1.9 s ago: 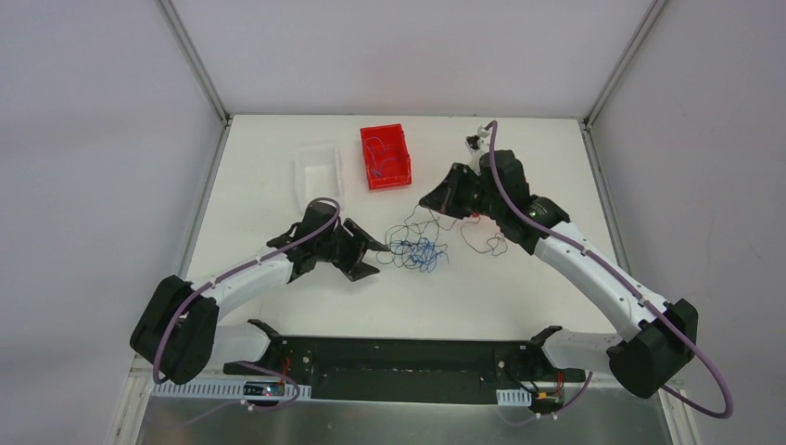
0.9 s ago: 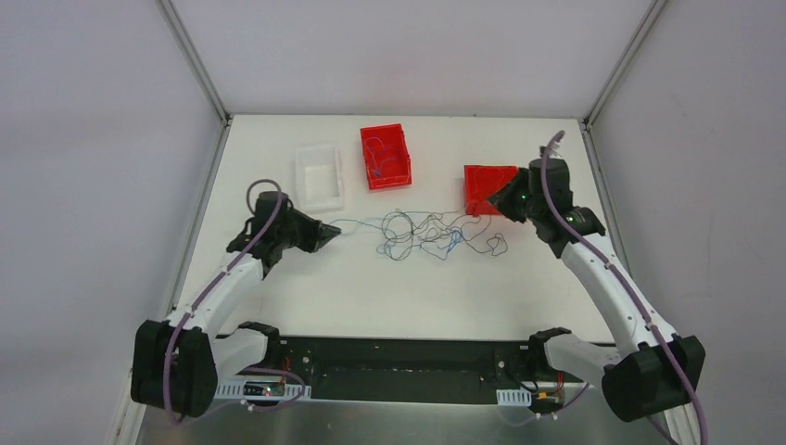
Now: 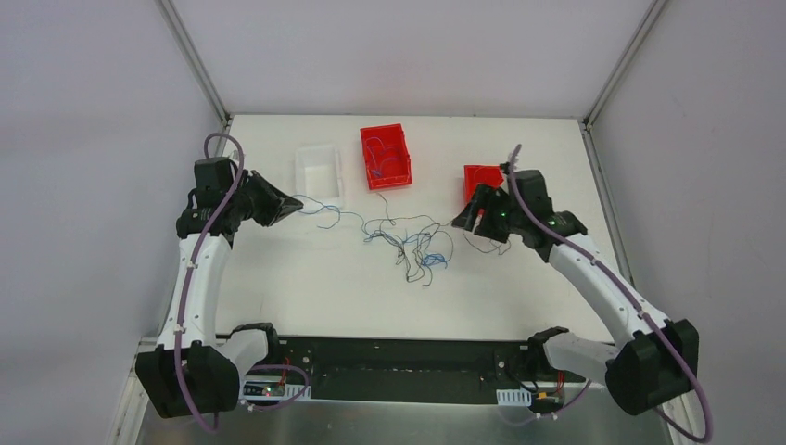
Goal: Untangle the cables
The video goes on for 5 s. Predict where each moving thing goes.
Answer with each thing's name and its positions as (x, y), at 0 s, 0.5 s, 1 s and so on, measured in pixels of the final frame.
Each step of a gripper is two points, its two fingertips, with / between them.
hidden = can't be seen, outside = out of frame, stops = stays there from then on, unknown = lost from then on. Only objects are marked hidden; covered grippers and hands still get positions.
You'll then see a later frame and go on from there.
thin blue cable: (359, 224) (358, 223) (354, 221) (341, 216) (310, 221) (276, 230) (288, 210) (290, 175) (295, 132) (341, 100) (371, 87)
knotted blue cable: (425, 253) (425, 253) (425, 253) (429, 255) (442, 259) (458, 259) stops
thin black cable: (408, 241) (408, 241) (410, 242) (415, 242) (432, 239) (458, 236) stops
thin black cable: (472, 237) (472, 237) (472, 237) (472, 237) (476, 235) (486, 234) (494, 237) stops
robot's left gripper: (300, 202)/(301, 201) (304, 201)/(304, 201) (304, 202)/(305, 202) (302, 203)/(302, 203) (254, 202)/(255, 202) (236, 209)/(236, 209) (260, 189)/(260, 189) (267, 147)/(267, 147) (272, 93)/(272, 93) (317, 57)/(317, 57) (358, 38)/(358, 38)
robot's right gripper: (455, 222)/(475, 229) (388, 223)/(416, 219) (374, 232)/(399, 218) (401, 229)/(401, 229) (442, 231)/(442, 231) (504, 230)/(504, 230) (480, 223)/(502, 235) (477, 219)/(498, 231) (479, 215)/(502, 227) stops

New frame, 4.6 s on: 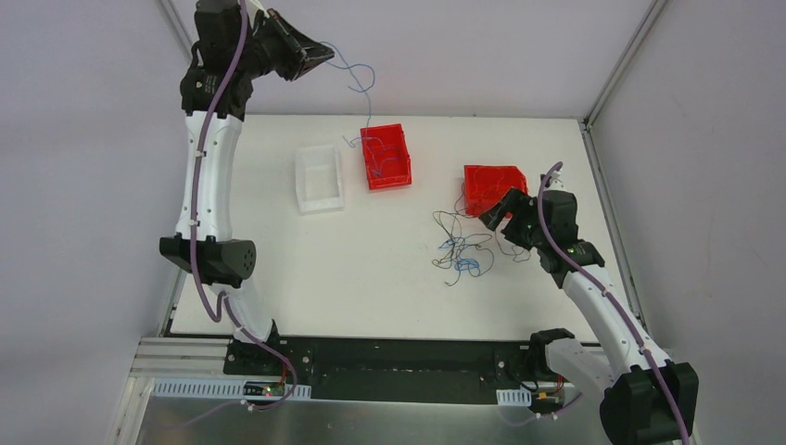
thin blue cable: (356, 93) (376, 85) (389, 100) (392, 122) (393, 119) (396, 101) (398, 116) (394, 138) (385, 150) (381, 155) (380, 157)
robot's left gripper: (332, 50)/(332, 49) (362, 38)/(362, 37) (375, 55)/(375, 54) (379, 100)/(379, 99) (384, 82)/(384, 82) (383, 41)/(383, 40) (389, 76)/(389, 76) (384, 102)/(384, 102) (363, 119)/(363, 119) (379, 156)/(379, 156) (375, 158)/(394, 158)

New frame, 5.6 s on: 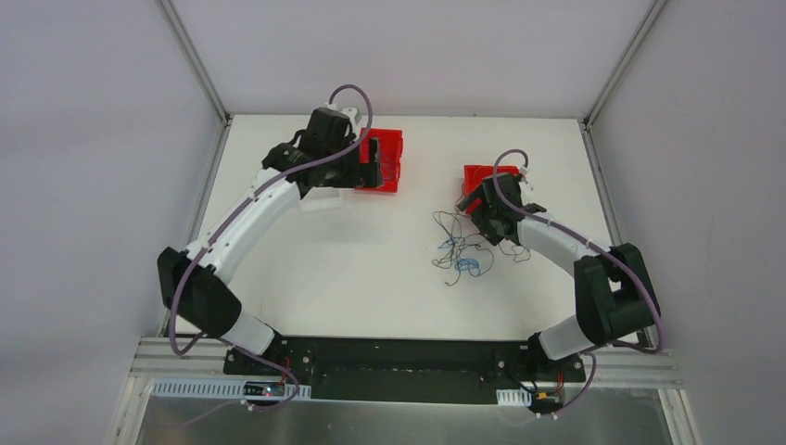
knotted blue cable: (463, 258) (454, 259) (444, 261) (435, 262) (434, 263) (434, 263) (434, 264) (432, 265) (492, 240) (514, 240) (478, 250)
thin black cable: (456, 238) (445, 234) (435, 230) (424, 226) (419, 233) (414, 241) (409, 248) (410, 249) (392, 224) (307, 219) (338, 207)
thin black cable: (494, 237) (469, 224) (444, 211) (419, 198) (420, 203) (421, 209) (422, 215) (422, 213) (407, 205) (332, 210) (353, 234)
robot's left gripper: (347, 180)/(382, 181) (319, 217)/(353, 218) (323, 214)/(356, 217) (345, 206)/(372, 213) (337, 199)/(367, 204) (358, 220)/(387, 220) (360, 229)/(389, 229) (372, 227)/(379, 228) (335, 213)/(335, 213) (278, 200)/(279, 200) (303, 181)/(303, 181)
robot's right gripper: (461, 208)/(481, 230) (455, 208)/(455, 208) (411, 199)/(411, 199) (412, 172)/(412, 172) (397, 192)/(419, 199) (424, 227)/(453, 234) (448, 244)/(473, 253) (441, 263)/(453, 265) (512, 246)/(512, 246) (543, 247)/(543, 247) (487, 230)/(513, 248)

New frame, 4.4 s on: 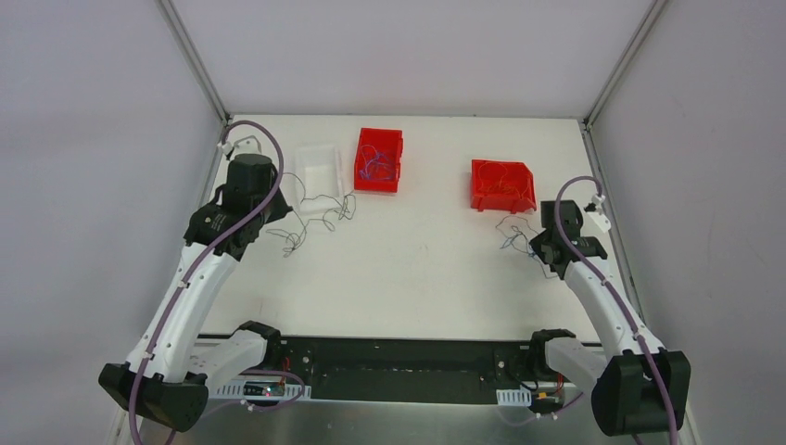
knotted blue cable: (519, 238) (478, 249) stops
thin black cable: (302, 221) (336, 207) (351, 210) (350, 204) (340, 195) (311, 188) (288, 187) (288, 192) (306, 184) (318, 166) (319, 166)
thin black cable: (329, 207) (351, 232) (361, 242) (356, 241) (349, 227) (405, 221) (472, 216) (524, 190) (514, 145) (500, 136) (497, 132)
robot's left gripper: (280, 201)/(280, 201) (301, 181)/(302, 181) (331, 177)/(331, 177) (331, 173)/(331, 174) (324, 163)/(324, 163) (289, 154)/(290, 154) (261, 157)/(261, 157) (260, 165)/(261, 165) (281, 138)/(281, 138) (296, 121)/(297, 121) (293, 130)/(294, 130)
robot's right gripper: (544, 248)/(544, 248) (490, 230)/(515, 249) (408, 246)/(431, 242) (366, 253)/(383, 243) (356, 244)/(356, 244) (428, 238)/(428, 238) (507, 228)/(507, 228) (521, 198)/(521, 198) (513, 155)/(513, 155) (499, 153)/(499, 153) (496, 151)/(496, 151)

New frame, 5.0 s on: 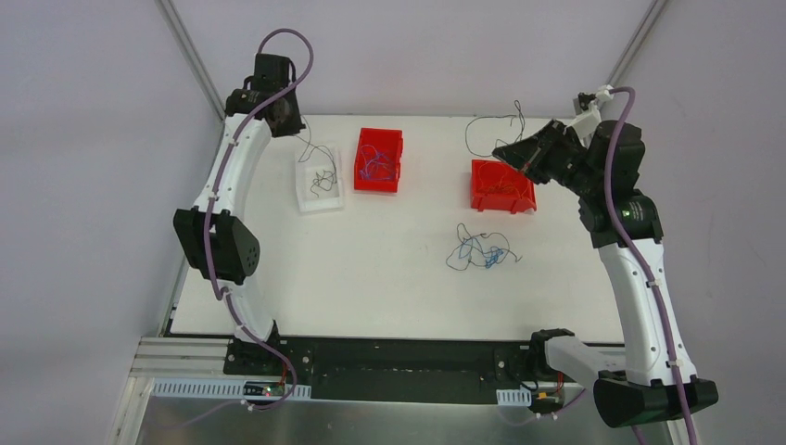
thin black cable: (497, 132) (494, 135) (492, 142) (483, 154) (427, 188) (366, 221) (364, 222) (370, 220) (376, 218) (379, 216) (385, 210)
robot's left gripper: (294, 130)/(294, 130) (312, 153)/(313, 153) (316, 170)/(317, 170) (314, 181)/(319, 181) (292, 165)/(327, 158) (284, 181)/(321, 172) (320, 216)/(356, 219) (332, 196)/(366, 206) (336, 250)/(367, 234) (366, 225)/(391, 207) (372, 207)/(399, 191)
robot's right gripper: (496, 151)/(496, 151) (493, 156)/(493, 156) (492, 162)/(492, 162) (490, 168)/(490, 168) (429, 187)/(429, 187) (378, 185)/(400, 194) (409, 206)/(434, 214) (428, 197)/(452, 205) (436, 200)/(460, 208) (440, 199)/(464, 207) (443, 200)/(467, 208)

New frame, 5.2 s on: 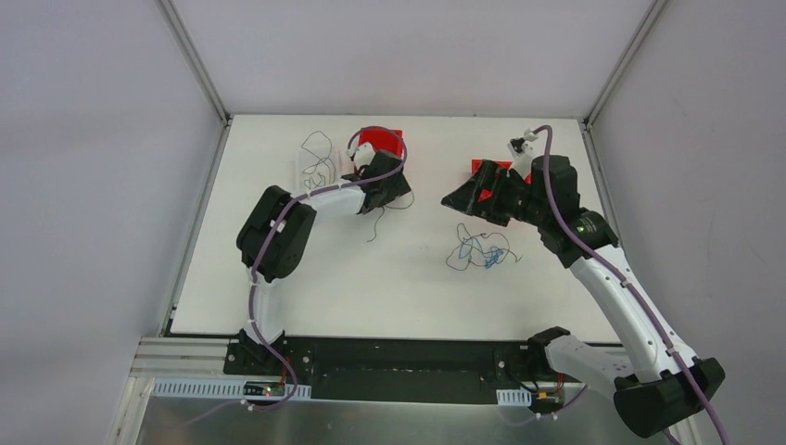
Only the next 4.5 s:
thin black cable: (388, 207) (395, 201) (384, 200) (360, 203) (331, 201) (314, 185) (315, 174) (317, 175) (319, 178) (319, 181)
robot's left gripper: (374, 202)/(402, 188) (388, 198)/(401, 195) (395, 199)/(395, 198) (386, 216)/(387, 216) (323, 185)/(323, 185) (302, 164)/(302, 164) (293, 149)/(294, 149) (302, 141)/(302, 141) (328, 178)/(329, 178) (331, 182)/(332, 182)

